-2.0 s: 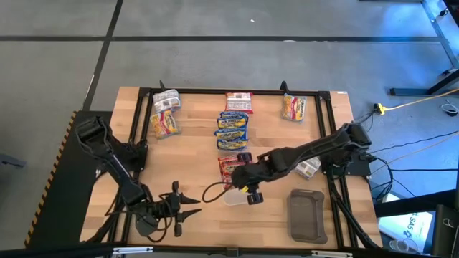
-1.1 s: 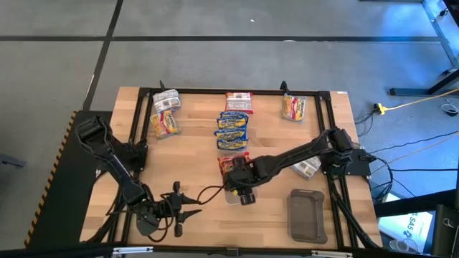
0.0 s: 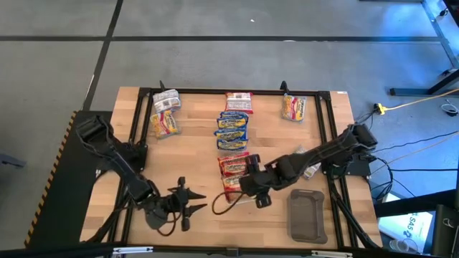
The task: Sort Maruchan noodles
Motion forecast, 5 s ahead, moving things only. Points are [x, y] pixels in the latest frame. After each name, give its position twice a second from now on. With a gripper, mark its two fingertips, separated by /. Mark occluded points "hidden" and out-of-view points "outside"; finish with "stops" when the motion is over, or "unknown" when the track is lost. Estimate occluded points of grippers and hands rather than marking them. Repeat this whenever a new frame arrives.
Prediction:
red Maruchan noodle packet: [237, 186] [238, 186] [239, 186] [239, 186] [239, 186] [241, 189] [244, 189] [249, 191] [250, 196] [249, 196] [248, 201]
robot's left gripper: [207, 198]/[208, 204] [230, 182]/[230, 188] [233, 172]/[234, 178] [232, 175]/[233, 180] [232, 176]/[233, 182] [232, 185]/[232, 186] [238, 192]/[238, 192] [243, 205]/[243, 205] [244, 210]/[244, 210] [240, 201]/[240, 207] [227, 173]/[227, 179]
robot's right gripper: [248, 188]/[245, 175] [260, 181]/[258, 169] [263, 190]/[261, 178] [261, 192]/[260, 180] [260, 192]/[259, 180] [259, 193]/[257, 181] [259, 193]/[257, 181] [260, 192]/[258, 180] [262, 198]/[259, 186] [261, 193]/[258, 180] [259, 143]/[262, 133]

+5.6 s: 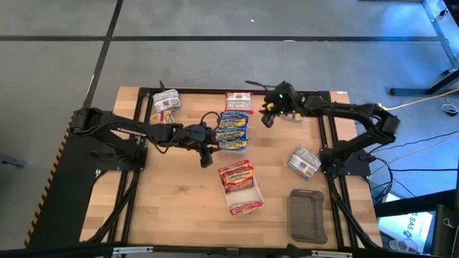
red and white noodle packet: [239, 102] [239, 102] [239, 103] [240, 104] [252, 113] [264, 125] [268, 131] [268, 132] [268, 135] [268, 137] [268, 139]
robot's left gripper: [220, 145]/[221, 149] [220, 135]/[221, 140] stops
robot's right gripper: [259, 111]/[262, 107] [253, 91]/[253, 91] [246, 98]/[246, 98] [244, 104]/[244, 104] [258, 113]/[258, 112] [273, 131]/[273, 131] [273, 118]/[276, 114] [268, 128]/[275, 119] [265, 134]/[268, 129] [269, 131]/[270, 127] [271, 131]/[272, 128]

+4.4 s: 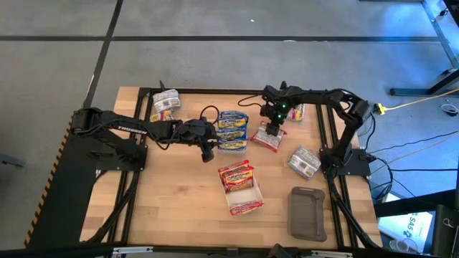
red and white noodle packet: [268, 137] [268, 139] [268, 140] [265, 143] [265, 144] [266, 145] [267, 145] [269, 141] [268, 144] stops
robot's right gripper: [268, 133]/[270, 129] [271, 129]/[272, 127] [268, 136]/[274, 128] [264, 142]/[268, 134] [264, 141]/[266, 137] [268, 138]/[268, 137] [269, 137]/[269, 136] [271, 133]/[271, 133] [270, 133]/[272, 129] [265, 144]/[269, 131] [263, 149]/[266, 137]

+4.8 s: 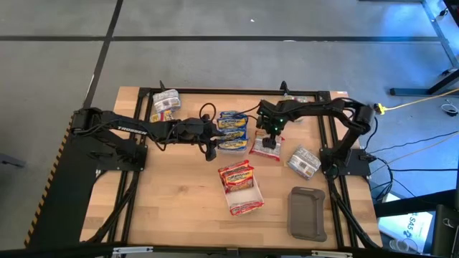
red and white noodle packet: [266, 145] [266, 149] [266, 151] [267, 152] [268, 150] [268, 148] [267, 147] [266, 145] [262, 139] stops
robot's left gripper: [226, 136]/[227, 140] [226, 135]/[227, 140] [226, 135]/[227, 140] [226, 135]/[227, 140] [227, 135]/[227, 140] [227, 135]/[228, 139] [228, 134]/[229, 139] [228, 135]/[229, 140] [227, 134]/[228, 139] [238, 131]/[239, 136] [266, 126]/[267, 130]
robot's right gripper: [264, 147]/[267, 135] [263, 150]/[265, 141] [264, 148]/[264, 144] [266, 147]/[267, 144] [267, 144]/[267, 144] [268, 140]/[268, 140] [269, 130]/[269, 130] [268, 143]/[268, 143] [256, 124]/[256, 124] [269, 123]/[269, 123] [279, 119]/[279, 119]

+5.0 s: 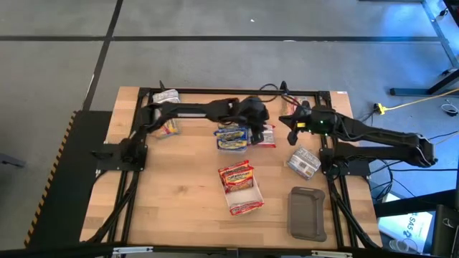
red and white noodle packet: [261, 136] [261, 137] [261, 133] [260, 132] [258, 129] [257, 125] [255, 121] [252, 120] [247, 116] [239, 111] [232, 106]
robot's left gripper: [266, 126]/[267, 130] [266, 138]/[267, 141] [261, 124]/[263, 128] [271, 140]/[271, 144] [260, 117]/[261, 121] [263, 111]/[265, 114] [260, 113]/[261, 116] [234, 114]/[236, 118] [215, 124]/[217, 128] stops
robot's right gripper: [279, 119]/[279, 119] [278, 122]/[278, 122] [278, 122]/[278, 122] [278, 123]/[278, 123] [278, 123]/[278, 123] [278, 123]/[278, 123] [275, 122]/[276, 122] [261, 128]/[261, 128] [249, 111]/[249, 111] [250, 103]/[250, 102] [239, 110]/[239, 110]

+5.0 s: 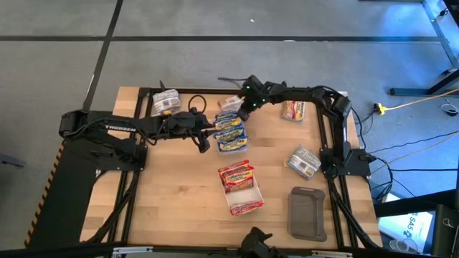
red and white noodle packet: [232, 106] [231, 108] [231, 108] [230, 108] [212, 106] [204, 105] [198, 111] [191, 121] [190, 127] [191, 132] [193, 136]
robot's left gripper: [216, 126]/[217, 130] [218, 109]/[220, 112] [234, 98]/[236, 101] [230, 102]/[231, 104] [200, 100]/[203, 103] [199, 103]/[201, 106] [201, 105]/[203, 108] [194, 122]/[196, 125] [194, 143]/[196, 146] [190, 142]/[193, 145] [185, 130]/[188, 133]
robot's right gripper: [239, 110]/[239, 110] [244, 107]/[244, 107] [246, 123]/[246, 123] [247, 122]/[247, 122] [247, 122]/[247, 122] [246, 121]/[246, 121] [246, 121]/[246, 121] [246, 121]/[246, 121] [246, 121]/[246, 121] [246, 138]/[246, 137] [250, 143]/[250, 143]

